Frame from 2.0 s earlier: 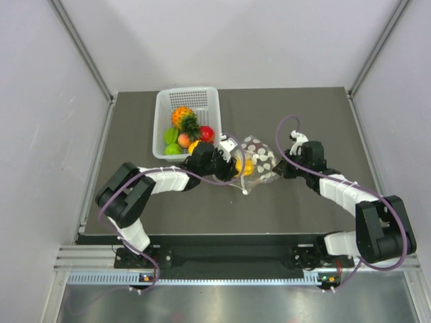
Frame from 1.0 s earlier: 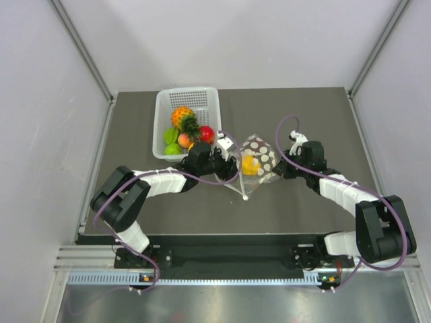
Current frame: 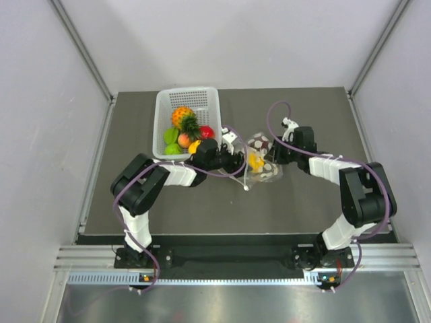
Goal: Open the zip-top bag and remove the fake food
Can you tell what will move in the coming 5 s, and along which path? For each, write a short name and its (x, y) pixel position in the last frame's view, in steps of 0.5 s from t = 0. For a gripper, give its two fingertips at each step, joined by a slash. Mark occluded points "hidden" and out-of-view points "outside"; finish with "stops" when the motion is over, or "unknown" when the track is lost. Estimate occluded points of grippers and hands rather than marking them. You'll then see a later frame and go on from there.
clear polka-dot zip-top bag: (255, 161) (255, 160) (255, 161) (255, 163) (254, 165) (252, 166) (251, 167) (251, 168) (251, 168) (252, 170) (254, 176)
yellow bell pepper: (254, 161) (253, 162) (253, 163) (244, 173) (235, 175) (200, 148) (185, 140) (180, 139) stops
dark red apple: (259, 145) (261, 145) (263, 147) (259, 148) (259, 149) (259, 151) (260, 152) (260, 152) (260, 152) (260, 154) (260, 159)
robot's left gripper: (241, 159)/(252, 168) (244, 154)/(255, 164) (249, 154)/(255, 159) (240, 163)/(246, 168) (231, 162)/(237, 168) (191, 138)/(201, 141) (164, 128)/(175, 128) (166, 131)/(183, 130) (179, 124)/(201, 129) (211, 161)/(227, 172) (226, 169)/(240, 180)
robot's right gripper: (265, 157)/(269, 157) (263, 161)/(264, 161) (260, 163)/(261, 163) (263, 162)/(264, 162) (266, 163)/(266, 163) (267, 164)/(267, 164) (267, 164)/(267, 164) (267, 166)/(267, 166) (266, 166)/(266, 166) (267, 162)/(267, 162) (267, 174)/(267, 174)

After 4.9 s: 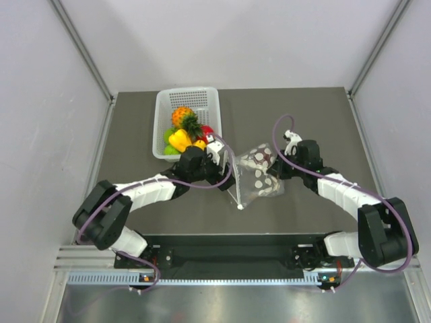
clear polka-dot zip-top bag: (254, 176) (254, 176) (254, 178) (256, 179) (257, 180) (258, 176) (257, 181) (257, 185) (259, 186) stops
dark red apple: (260, 159) (261, 160) (260, 161) (259, 161) (259, 162) (256, 163) (251, 177) (248, 187) (252, 189) (247, 186) (227, 173)
robot's left gripper: (223, 169)/(237, 181) (226, 169)/(240, 180) (227, 170)/(239, 184) (232, 181)/(241, 195) (233, 177)/(243, 190) (234, 176)/(244, 188) (238, 176)/(249, 188) (247, 177)/(257, 190) (257, 180)/(264, 190) (246, 181)/(255, 191) (226, 175)/(237, 185)
robot's right gripper: (267, 171)/(267, 171) (267, 174)/(267, 174) (266, 174)/(266, 174) (266, 172)/(267, 172) (264, 164)/(275, 163) (258, 158)/(266, 157) (264, 170)/(264, 170) (265, 175)/(265, 175) (264, 175)/(264, 175) (266, 176)/(266, 176) (271, 174)/(271, 174)

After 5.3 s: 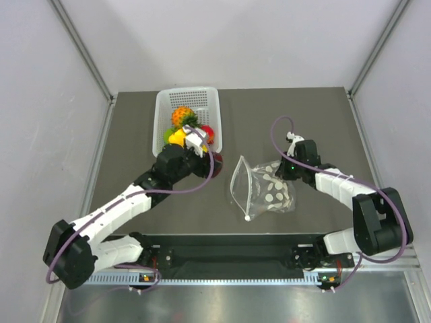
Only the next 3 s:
yellow bell pepper: (180, 141) (180, 141) (180, 141) (181, 141) (184, 144) (187, 147) (187, 147)
dark red apple: (213, 164) (182, 125) (190, 104) (202, 101) (202, 106) stops
robot's left gripper: (206, 154)/(220, 162) (171, 115)/(188, 116) (183, 100)/(198, 101) (194, 91)/(213, 93) (185, 104)/(206, 105) (166, 107)/(190, 106) (147, 129)/(172, 126)
robot's right gripper: (276, 174)/(276, 174) (276, 173)/(290, 172) (277, 170)/(298, 169) (282, 167)/(304, 165) (283, 167)/(306, 166) (286, 156)/(310, 155) (292, 150)/(316, 149)

